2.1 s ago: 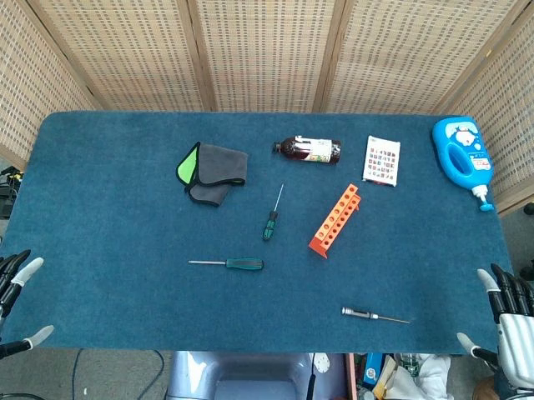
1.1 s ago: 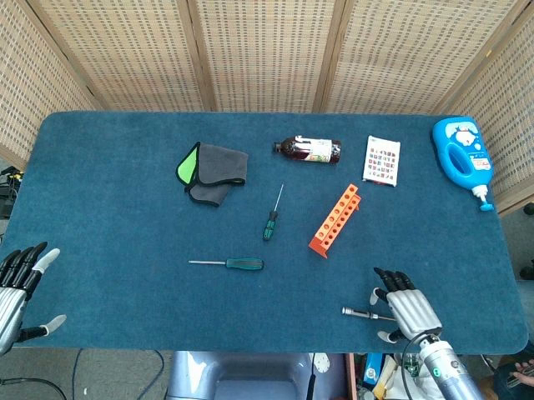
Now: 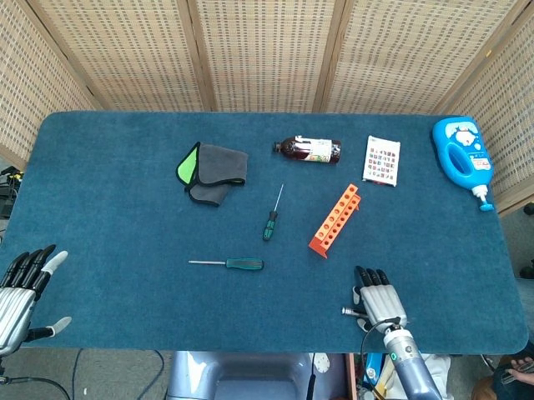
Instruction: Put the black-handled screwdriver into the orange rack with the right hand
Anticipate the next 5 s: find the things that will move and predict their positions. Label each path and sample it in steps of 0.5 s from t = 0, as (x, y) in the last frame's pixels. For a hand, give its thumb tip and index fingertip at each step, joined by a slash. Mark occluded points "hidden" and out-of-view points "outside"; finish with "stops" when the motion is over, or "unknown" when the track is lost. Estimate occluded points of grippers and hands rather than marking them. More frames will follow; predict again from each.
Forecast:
black-handled screwdriver: (370, 315) (370, 313) (358, 295) (341, 249) (321, 211) (320, 207) (321, 205) (320, 203) stops
left robot hand: (71, 318)/(67, 252) (73, 319)/(70, 253) (74, 316)/(71, 251) (79, 311)/(76, 246) (79, 307)/(74, 242) stops
right robot hand: (359, 319)/(356, 303) (361, 317)/(361, 307) (350, 300)/(350, 289) (335, 253)/(338, 241) (316, 215)/(321, 202) (316, 211)/(321, 199) (317, 208)/(322, 197) (315, 207)/(320, 195) stops

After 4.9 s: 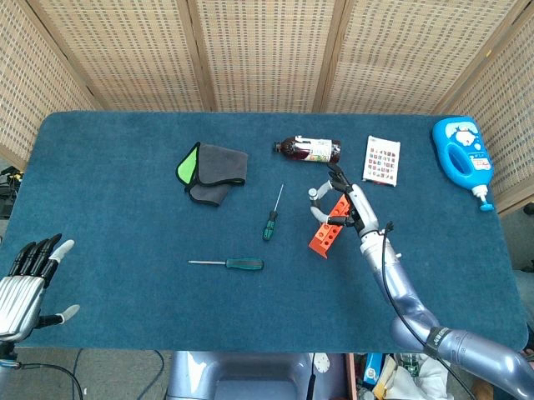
black-handled screwdriver: (316, 204) (317, 203) (323, 205) (328, 210) (340, 213) (342, 218) (337, 221) (332, 223) stops
right robot hand: (312, 208)/(317, 197) (314, 208)/(319, 197) (319, 208)/(324, 198) (326, 213)/(331, 202) (336, 217)/(342, 207) (339, 222)/(345, 211) (335, 224)/(341, 214) (330, 226)/(335, 214) (329, 227)/(333, 215) (328, 229)/(332, 218) (327, 238)/(335, 193)

